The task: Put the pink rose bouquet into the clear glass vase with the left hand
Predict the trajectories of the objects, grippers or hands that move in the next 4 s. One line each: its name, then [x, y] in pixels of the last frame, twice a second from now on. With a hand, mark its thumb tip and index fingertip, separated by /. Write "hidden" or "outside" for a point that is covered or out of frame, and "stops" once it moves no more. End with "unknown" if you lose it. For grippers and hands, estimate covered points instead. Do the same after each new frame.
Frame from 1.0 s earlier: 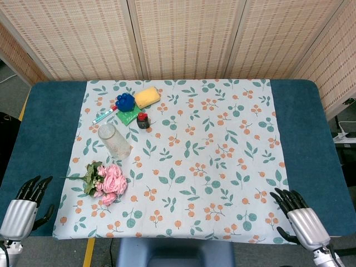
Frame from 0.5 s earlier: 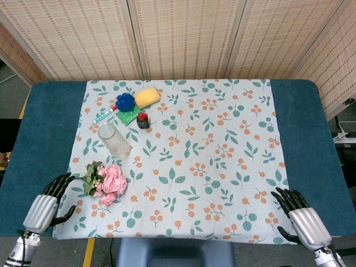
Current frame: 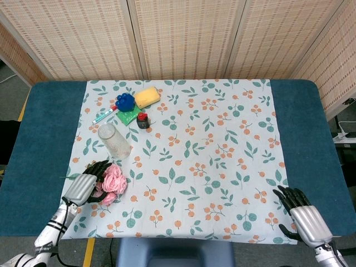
pink rose bouquet: [104, 182] [103, 183] [103, 187] [78, 150] [74, 112] [85, 108] [102, 125] [106, 134] [100, 135]
left robot hand: [106, 193]/[112, 163] [110, 195]/[117, 166] [108, 193]/[115, 172] [80, 159]/[85, 131] [76, 125]/[77, 95] [86, 120]/[84, 90] [102, 132]/[101, 92] [109, 147]/[105, 104] [102, 151]/[97, 117]

